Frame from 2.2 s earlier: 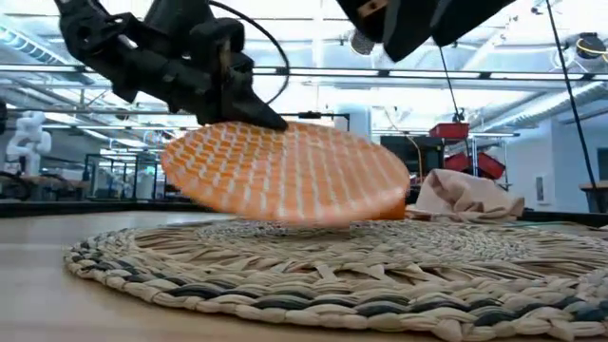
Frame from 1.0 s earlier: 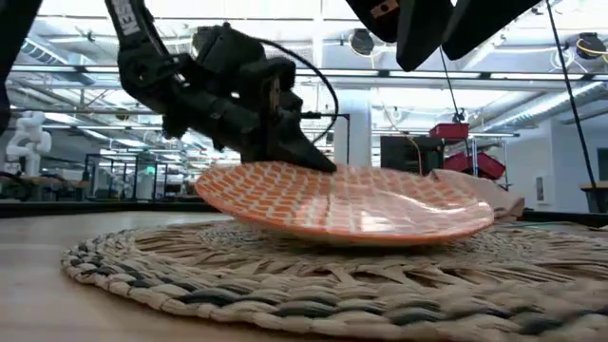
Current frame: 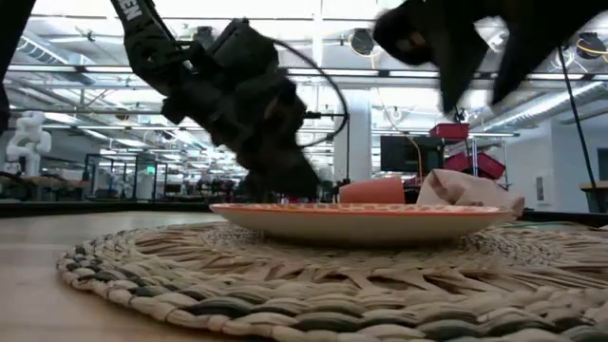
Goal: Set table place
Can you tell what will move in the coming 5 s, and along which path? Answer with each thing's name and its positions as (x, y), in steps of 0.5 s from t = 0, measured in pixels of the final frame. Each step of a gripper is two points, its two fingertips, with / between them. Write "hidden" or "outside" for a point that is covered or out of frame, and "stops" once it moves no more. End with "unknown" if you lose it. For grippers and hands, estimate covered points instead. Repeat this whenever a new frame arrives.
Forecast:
orange patterned plate: (359, 222) (352, 222) (296, 221) (264, 219) (260, 224) (255, 225) stops
round woven placemat: (359, 273) (351, 273) (304, 274) (266, 276) stops
left gripper: (317, 190)/(295, 207) (287, 209)/(275, 213) (258, 210)/(247, 211) (240, 198)/(231, 199) (264, 173)/(269, 160) (255, 181)/(259, 172) stops
right gripper: (447, 112)/(494, 104) (545, 248)/(595, 252) (488, 248)/(527, 251) (421, 241)/(445, 243) (429, 213)/(455, 217) (429, 143)/(445, 143) (453, 148)/(461, 149) (448, 174)/(453, 176) (436, 199)/(440, 201) (437, 215)/(441, 218) (430, 206)/(434, 208)

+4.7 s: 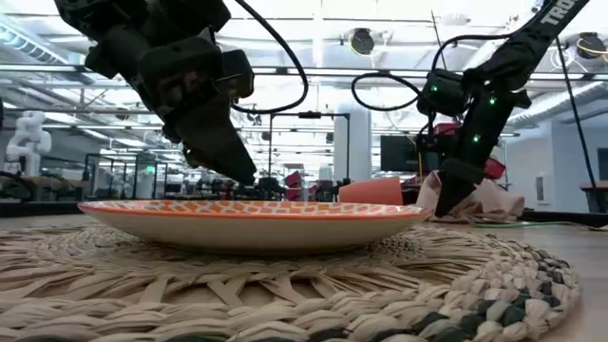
orange-handled knife: (456, 218) (456, 218) (456, 218) (450, 218) (456, 199) (458, 179) (471, 152) (492, 142) (576, 218) hidden hidden
left gripper: (253, 184)/(257, 175) (253, 184)/(257, 175) (253, 184)/(257, 175) (253, 184)/(257, 175) (252, 185)/(256, 175) (252, 185)/(256, 176) (252, 185)/(256, 176) (252, 185)/(256, 176) (253, 185)/(256, 176) (260, 181)/(263, 172) (267, 174)/(274, 163)
right gripper: (435, 215)/(439, 218) (427, 200)/(430, 202) (432, 213)/(436, 215) (425, 219)/(428, 220) (429, 201)/(433, 203) (439, 182)/(443, 184) (449, 155)/(455, 158) (479, 150)/(488, 154) (570, 211)/(587, 216) (603, 233)/(606, 240) (606, 233)/(606, 239)

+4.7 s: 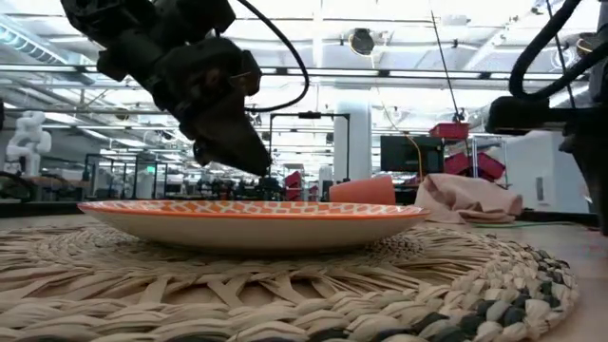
left gripper: (266, 176)/(271, 165) (269, 172)/(276, 160) (272, 167)/(282, 155) (274, 164)/(286, 151) (274, 164)/(286, 151) (274, 164)/(285, 151) (273, 165)/(285, 151) (272, 165)/(284, 152) (271, 166)/(282, 153) (257, 176)/(266, 165) (246, 183)/(252, 173)
right gripper: (606, 237)/(606, 244) (606, 229)/(606, 235) (606, 220)/(606, 225) (606, 219)/(606, 224) (606, 239)/(606, 245) (606, 240)/(606, 246) (591, 209)/(602, 212) (565, 163)/(592, 161) (539, 121)/(579, 116) (495, 144)/(514, 143) (441, 147)/(447, 149)

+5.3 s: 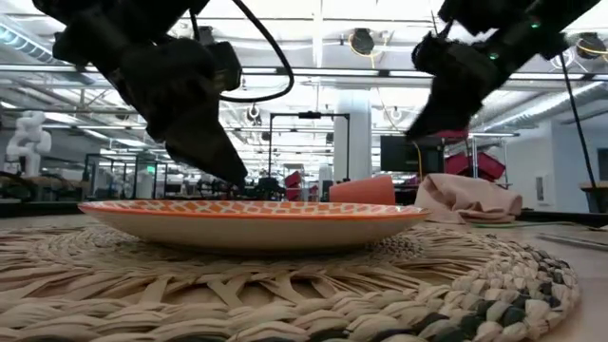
orange-handled spoon: hidden hidden hidden hidden hidden hidden hidden (416, 191) (416, 159) (424, 119) (466, 97)
orange cup: (363, 197) (363, 197) (363, 197) (363, 197) (363, 197) (363, 197) (364, 197) (363, 197) (342, 194) (332, 194) (329, 194)
left gripper: (241, 185)/(246, 175) (234, 183)/(239, 171) (234, 183)/(239, 171) (234, 183)/(239, 172) (234, 183)/(239, 172) (235, 183)/(241, 172) (236, 182)/(241, 172) (235, 182)/(241, 172) (228, 192)/(234, 183) (222, 198)/(230, 189) (227, 188)/(234, 176)
right gripper: (406, 137)/(410, 140) (420, 171)/(426, 173) (401, 206)/(409, 208) (409, 211)/(418, 213) (411, 214)/(424, 216) (410, 215)/(425, 217) (413, 215)/(423, 217) (415, 199)/(421, 201) (419, 165)/(424, 166) (428, 130)/(435, 131) (463, 109)/(469, 112)

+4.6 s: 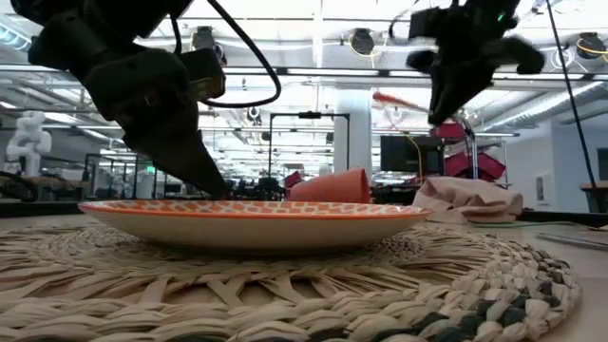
orange-handled spoon: (426, 111) (476, 93) (526, 76) (555, 105) (575, 146) (579, 183) (583, 219) (586, 241) stops
orange cup: (331, 194) (328, 195) (326, 196) (314, 196) (303, 197) (305, 197) (307, 197) (313, 197) (325, 197) (332, 196) (331, 196)
left gripper: (221, 199)/(229, 190) (228, 185)/(235, 172) (235, 171)/(241, 155) (238, 162)/(244, 142) (239, 157)/(245, 133) (239, 156)/(246, 133) (239, 156)/(246, 133) (240, 156)/(246, 133) (240, 156)/(247, 133) (239, 156)/(245, 134) (235, 157)/(239, 137)
right gripper: (429, 123)/(437, 124) (471, 105)/(477, 108) (513, 88)/(517, 92) outside outside outside outside outside outside outside outside

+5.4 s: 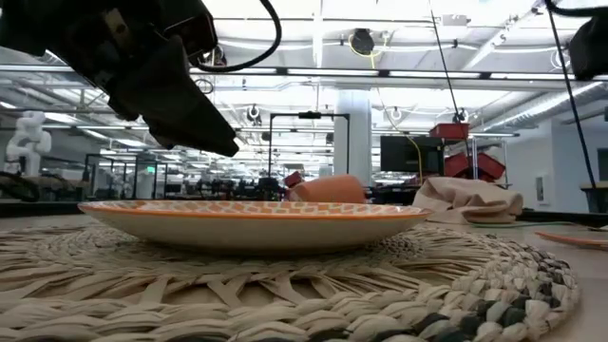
orange-handled spoon: (588, 241) (588, 241) (583, 241) (591, 235) (593, 190) hidden hidden hidden hidden hidden hidden
orange cup: (327, 196) (318, 197) (310, 197) (306, 197) (308, 197) (316, 197) (322, 197) (323, 197) (323, 197) (319, 197) (315, 197)
left gripper: (233, 156)/(236, 135) (223, 153)/(223, 130) (224, 153)/(224, 131) (224, 153)/(224, 131) (225, 153)/(226, 131) (227, 152)/(228, 131) stops
right gripper: outside (606, 226)/(606, 230) (606, 238)/(606, 242) (606, 234)/(606, 237) (606, 192)/(606, 196) outside outside outside outside outside outside

